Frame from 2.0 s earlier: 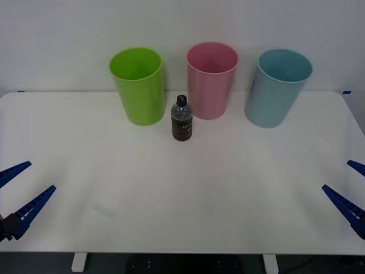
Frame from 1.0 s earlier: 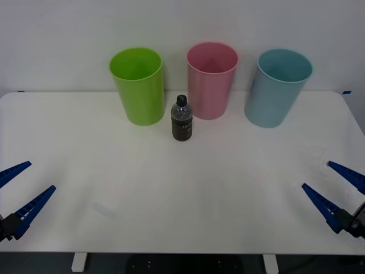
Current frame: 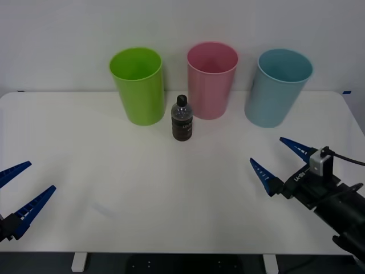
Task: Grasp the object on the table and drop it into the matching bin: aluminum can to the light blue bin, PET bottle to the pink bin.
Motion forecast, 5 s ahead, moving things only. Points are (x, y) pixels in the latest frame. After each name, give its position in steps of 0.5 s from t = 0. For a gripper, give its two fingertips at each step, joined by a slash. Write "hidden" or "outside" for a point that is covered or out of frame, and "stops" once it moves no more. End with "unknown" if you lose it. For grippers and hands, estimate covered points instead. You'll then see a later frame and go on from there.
PET bottle with black cap: (182, 119) (182, 119) (182, 119) (182, 119) (182, 119) (182, 119) (182, 119) (181, 120) (180, 120) (184, 120) (196, 120)
robot's right gripper: (254, 159)/(282, 140) (233, 149)/(259, 132) (209, 142)/(233, 126) (192, 139)/(215, 123) (178, 133)/(201, 119) (170, 130)/(193, 115) (166, 128)/(190, 113) (167, 127)/(188, 113) (175, 121)/(180, 118) (179, 119)/(182, 117) (190, 121)/(194, 118)

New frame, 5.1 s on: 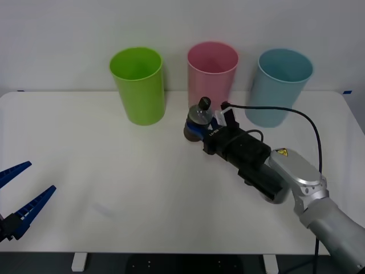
PET bottle with black cap: (198, 120) (212, 115) (222, 93) (228, 63) (234, 34) (226, 23) (218, 18) (215, 20) (214, 30) (211, 53) (209, 77)
robot's right gripper: (193, 121)/(197, 118) (206, 116)/(210, 114) (215, 93)/(219, 91) (219, 68)/(223, 65) (227, 32)/(231, 30) (218, 17)/(223, 15) (211, 18)/(215, 16) (209, 19)/(214, 18) (199, 23)/(223, 15) (197, 24)/(226, 14) (204, 34)/(231, 23)

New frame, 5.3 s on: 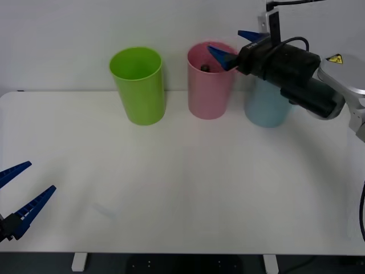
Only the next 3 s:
robot's right gripper: (209, 44)/(236, 31) (224, 62)/(250, 45) (249, 84)/(275, 63) (285, 119)/(311, 90) (319, 153)/(345, 120) (346, 173)/outside (361, 188)/outside

